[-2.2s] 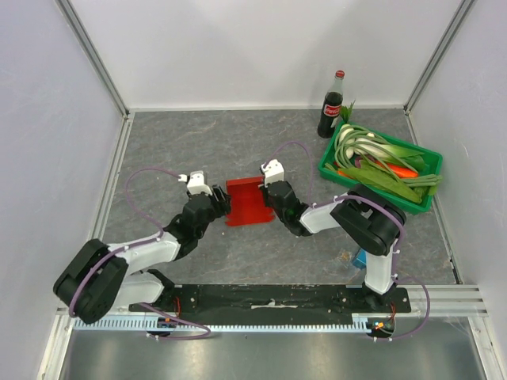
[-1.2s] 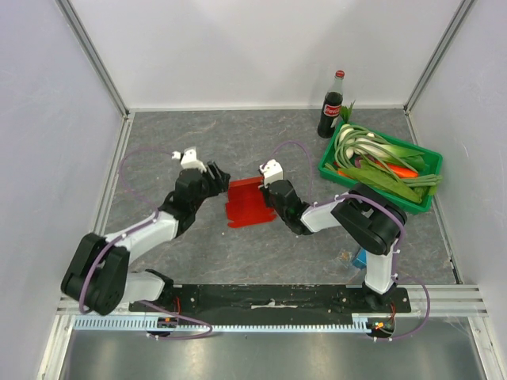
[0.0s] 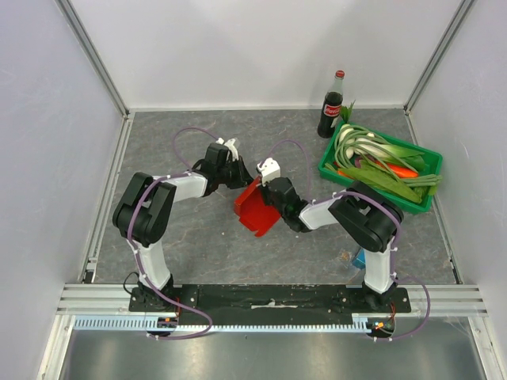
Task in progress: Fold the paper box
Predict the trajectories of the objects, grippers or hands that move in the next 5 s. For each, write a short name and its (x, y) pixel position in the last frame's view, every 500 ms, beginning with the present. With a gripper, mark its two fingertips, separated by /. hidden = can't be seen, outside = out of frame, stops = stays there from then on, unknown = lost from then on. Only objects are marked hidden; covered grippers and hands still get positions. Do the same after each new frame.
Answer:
red paper box: (258, 207) (262, 208) (264, 209) (264, 209) (261, 204) (259, 201) (261, 203) (272, 196) (280, 190) stops
robot's left gripper: (255, 184)/(255, 184) (245, 181)/(252, 179) (241, 181)/(251, 180) (246, 195)/(257, 197) (245, 195)/(250, 196) (242, 197)/(247, 197) (244, 200)/(249, 199) (218, 193)/(237, 189) (206, 204)/(225, 201) (202, 204)/(222, 202) (200, 203)/(220, 202)
robot's right gripper: (263, 185)/(263, 185) (262, 189)/(273, 184) (285, 199)/(304, 193) (287, 211)/(306, 211) (290, 214)/(309, 214) (280, 206)/(298, 208) (278, 192)/(283, 193) (288, 173)/(288, 173) (271, 177)/(271, 177) (264, 181)/(270, 157) (315, 208)/(343, 210)

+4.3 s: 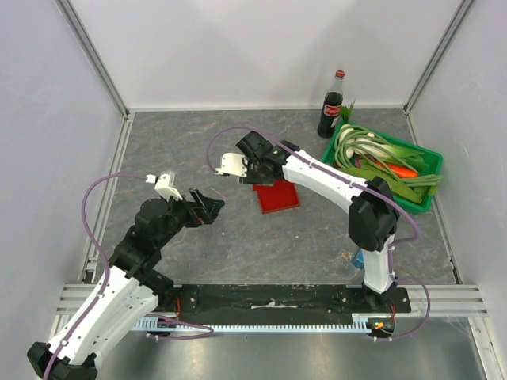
small clear packet: (345, 256) (345, 257) (344, 258) (343, 258) (335, 255) (326, 251) (318, 248) (301, 227) (287, 208) (280, 199) (277, 196)
robot's left gripper: (203, 204)/(222, 201) (200, 203)/(220, 202) (201, 203)/(220, 202) (201, 203)/(220, 202) (203, 204)/(221, 203) (203, 204)/(221, 203) (202, 204)/(221, 204) (203, 205)/(222, 204) (212, 210)/(230, 209) (234, 195)/(248, 196) (247, 174)/(257, 180)
robot's right gripper: (265, 179)/(266, 170) (301, 179)/(329, 169) (330, 246)/(337, 249) (330, 254)/(345, 260) (321, 262)/(336, 268) (301, 241)/(319, 244) (311, 245)/(323, 245) (303, 223)/(304, 223) (278, 182)/(295, 181) (308, 179)/(319, 174) (300, 180)/(305, 176)

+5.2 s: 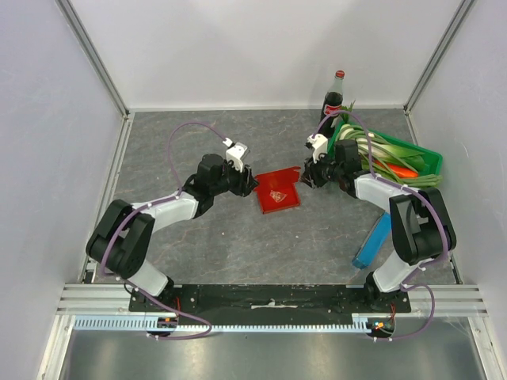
red paper box: (276, 190) (276, 190) (274, 190) (271, 191) (269, 191) (273, 192) (272, 196) (269, 201) (272, 206) (275, 211) (277, 209)
robot's left gripper: (250, 177)/(258, 183) (254, 182)/(258, 185) (256, 183)/(257, 184) (254, 180)/(254, 180) (252, 176)/(252, 176) (255, 178)/(255, 178) (255, 183)/(255, 183) (253, 190)/(253, 190) (254, 195)/(254, 195) (258, 202)/(258, 202) (256, 211)/(256, 211)
robot's right gripper: (300, 179)/(304, 175) (295, 177)/(299, 173) (295, 175)/(296, 173) (292, 179)/(292, 179) (291, 180)/(291, 180) (293, 185)/(293, 185) (293, 189)/(293, 189) (291, 195)/(291, 195) (292, 199)/(292, 199) (295, 206)/(295, 206) (298, 213)/(302, 214)

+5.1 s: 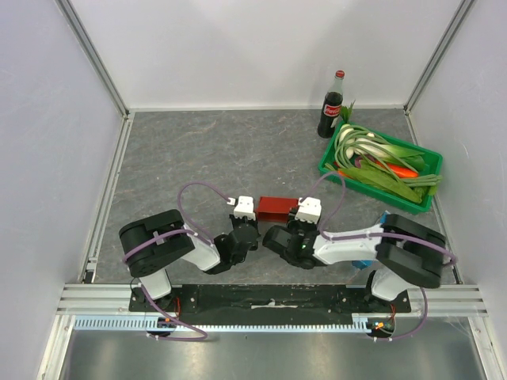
robot's left gripper: (254, 211)/(254, 211) (252, 211)/(252, 211) (256, 210)/(256, 210) (255, 214)/(259, 215) (253, 219)/(260, 221) (257, 189)/(261, 189) (273, 195)/(275, 195) (271, 200)/(274, 200) (236, 187)/(245, 185) (203, 218)/(215, 211) (198, 222)/(210, 216)
robot's right gripper: (297, 214)/(309, 216) (296, 232)/(320, 229) (274, 177)/(280, 178) (262, 202)/(263, 203) (264, 204)/(265, 204) (264, 203)/(266, 204) (286, 185)/(290, 185) (289, 198)/(292, 198) (275, 211)/(294, 195) (292, 232)/(294, 212) (292, 221)/(291, 210)

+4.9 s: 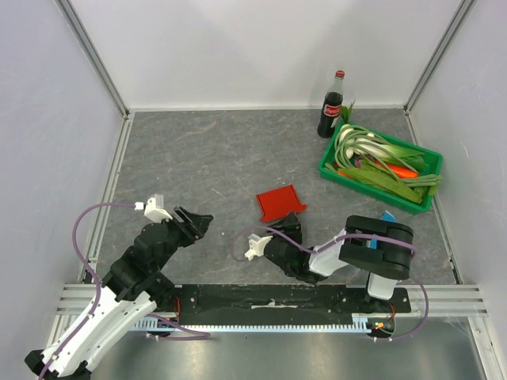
red paper box: (280, 203) (279, 202) (276, 199) (267, 202) hidden (270, 211) stops
robot's left gripper: (199, 222)/(210, 216) (196, 223)/(208, 217) (196, 223)/(208, 217) (196, 223)/(208, 217) (198, 222)/(210, 216) (207, 226)/(219, 222) (217, 228)/(228, 225) (223, 222)/(235, 221) (229, 208)/(243, 210) (232, 194)/(246, 196) (238, 191)/(247, 196)
robot's right gripper: (291, 222)/(291, 211) (292, 213)/(292, 209) (287, 206)/(287, 206) (281, 204)/(281, 204) (277, 210)/(277, 210) (282, 213)/(282, 213) (280, 208)/(280, 208) (279, 205)/(279, 202) (280, 195)/(283, 185) (303, 194)/(312, 188) (292, 198)/(300, 192)

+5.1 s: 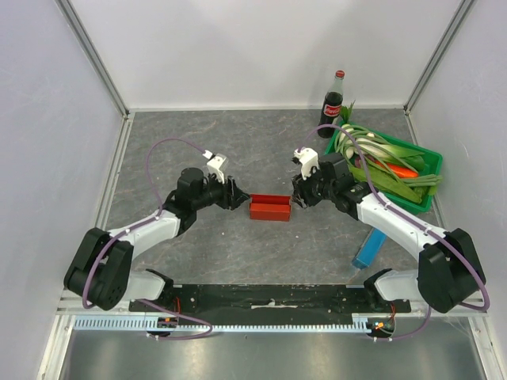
red paper box: (270, 207) (270, 207) (271, 208) (272, 209) (272, 212) (271, 214) (269, 213) (269, 212) (269, 214) (270, 219) (270, 220)
robot's left gripper: (241, 191)/(249, 195) (246, 195)/(251, 198) (248, 196)/(251, 198) (251, 198)/(252, 198) (251, 200)/(251, 200) (253, 202)/(253, 202) (237, 192)/(247, 195) (242, 233)/(244, 233) (262, 235)/(263, 235) (267, 228)/(267, 228) (266, 228)/(267, 228)
robot's right gripper: (292, 198)/(299, 192) (293, 198)/(299, 193) (293, 199)/(298, 195) (293, 199)/(295, 197) (292, 201)/(292, 201) (293, 204)/(293, 204) (288, 204)/(298, 200) (287, 183)/(292, 180) (274, 202)/(275, 201) (263, 212)/(264, 212) (265, 210)/(270, 209)

